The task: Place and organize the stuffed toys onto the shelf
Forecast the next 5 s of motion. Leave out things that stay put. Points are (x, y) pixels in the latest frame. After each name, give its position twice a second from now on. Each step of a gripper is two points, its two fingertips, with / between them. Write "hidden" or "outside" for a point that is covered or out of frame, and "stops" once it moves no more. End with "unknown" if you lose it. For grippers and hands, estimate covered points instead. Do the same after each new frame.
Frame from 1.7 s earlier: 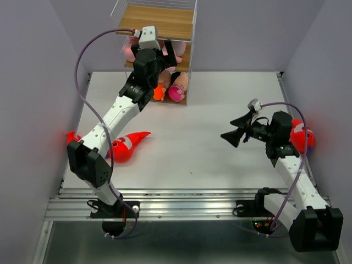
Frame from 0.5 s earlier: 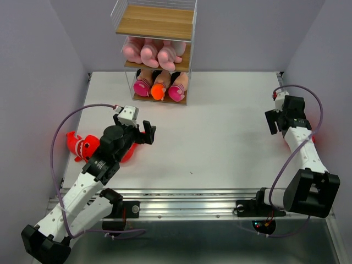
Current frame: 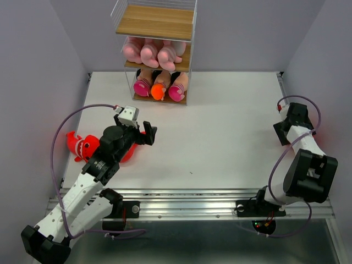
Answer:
red shark plush: (301, 136) (295, 126) (260, 136) (231, 150) (229, 155) (228, 159) (224, 157) (205, 145) (200, 140) (206, 142) (208, 142)
robot's left gripper: (138, 122)/(156, 127) (142, 123)/(159, 129) (171, 132)/(180, 140) (202, 139)/(209, 143) (217, 148)/(225, 150) (224, 158)/(224, 158) (216, 157)/(216, 157) (193, 146)/(193, 146) (195, 140)/(195, 140) (203, 147)/(203, 147) (209, 147)/(210, 148)
robot's right gripper: (292, 142)/(312, 135) (301, 143)/(301, 143) (268, 141)/(268, 140) (247, 152)/(247, 151) (246, 153)/(246, 152) (245, 154)/(245, 154) (243, 162)/(249, 143) (243, 148)/(251, 134) (224, 140)/(227, 136) (217, 138)/(218, 139) (215, 139)/(215, 139)

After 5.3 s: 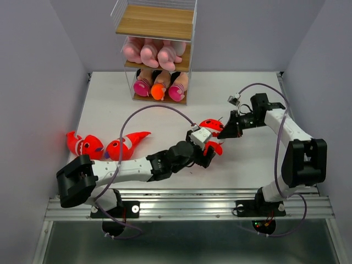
red shark plush: (211, 137) (211, 138) (212, 138) (211, 140) (208, 133) (189, 107) (151, 57) (141, 19) (136, 13) (132, 8) (131, 9)
robot's left gripper: (203, 143)/(215, 152) (184, 146)/(196, 150) (197, 153)/(205, 158) (204, 155)/(204, 155) (197, 148)/(197, 148) (183, 127)/(183, 127) (146, 78)/(147, 78) (137, 36)/(137, 37) (121, 12)/(121, 12) (125, 17)/(125, 17) (122, 22)/(124, 23)
robot's right gripper: (217, 137)/(217, 137) (221, 135)/(221, 135) (221, 136)/(221, 136) (221, 136)/(221, 136) (222, 137)/(222, 136) (224, 142)/(225, 130) (223, 139)/(228, 128) stops

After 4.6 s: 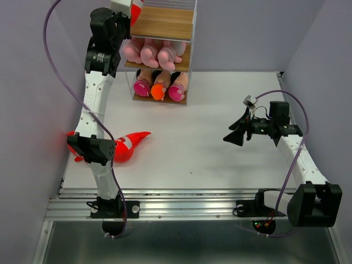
red shark plush: (131, 7) (131, 9) (131, 12) stops
robot's left gripper: (125, 18)/(125, 18) (121, 23)/(123, 23) (122, 24)/(124, 24) (127, 24)/(128, 24) (122, 23)/(126, 24) (120, 22)/(130, 22) (113, 18)/(134, 19) (107, 13)/(130, 13) (84, 52)/(108, 47) (113, 147)/(126, 133) (118, 160)/(127, 146)

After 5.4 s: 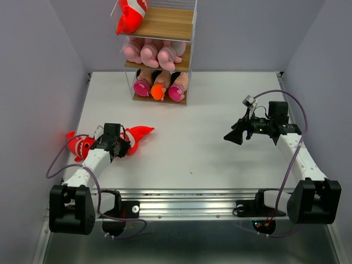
red shark plush: (131, 140) (194, 160) (218, 168) (226, 165) (227, 151) (229, 126) (228, 115) (226, 116) (225, 116) (201, 96) (175, 63)
robot's left gripper: (129, 149)/(129, 148) (182, 163)/(183, 163) (206, 167)/(207, 169) (213, 157)/(214, 159) (199, 146)/(213, 161) (190, 139)/(201, 147) (208, 141)/(219, 147) (217, 137)/(224, 142) (218, 139)/(218, 139) (197, 130)/(197, 130) (164, 93)/(165, 94)
robot's right gripper: (224, 137)/(231, 128) (224, 147)/(225, 134) (225, 146)/(227, 136) (222, 156)/(223, 147) (218, 149)/(218, 148) (235, 112)/(236, 111) (236, 105)/(236, 105) (235, 109)/(235, 109) (235, 109)/(235, 109) (235, 113)/(238, 108) (230, 126)/(238, 118)

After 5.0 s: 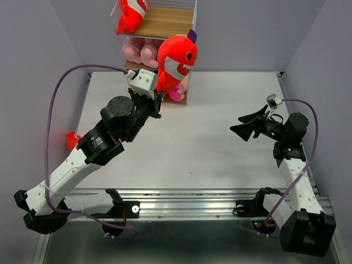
red shark plush: (175, 63) (165, 23) (158, 12) (159, 11) (155, 10) (156, 11) (156, 11) (158, 13) stops
robot's left gripper: (161, 91)/(162, 91) (146, 48)/(147, 48) (148, 32)/(148, 32) (152, 32)/(153, 32) (152, 31)/(153, 31) (152, 34)/(153, 34) (149, 34)/(155, 33) (148, 34)/(157, 32) (147, 33)/(160, 30) (140, 27)/(161, 20) (129, 22)/(152, 14)

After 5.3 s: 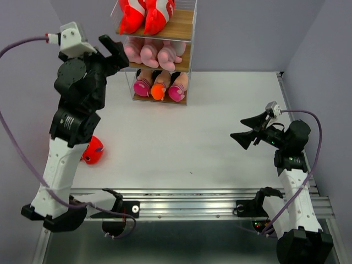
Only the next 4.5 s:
red shark plush: (85, 147) (85, 147) (86, 147) (90, 144) (121, 150) (168, 164) (207, 166) (219, 161) (215, 159) (212, 158)
robot's left gripper: (96, 51)/(121, 43) (93, 119)/(112, 107) (83, 152)/(93, 136) (90, 146)/(91, 146) (119, 140)/(119, 140) (163, 154)/(163, 154) (198, 169)/(198, 169) (207, 171)/(207, 171) (203, 158)/(203, 159) (198, 158)/(199, 159)
robot's right gripper: (230, 134)/(240, 121) (229, 136)/(238, 125) (229, 136)/(238, 124) (230, 136)/(238, 123) (230, 136)/(239, 123) (229, 139)/(237, 125) (230, 141)/(235, 127) (225, 151)/(225, 137) (212, 164)/(212, 149) (208, 157)/(208, 157)

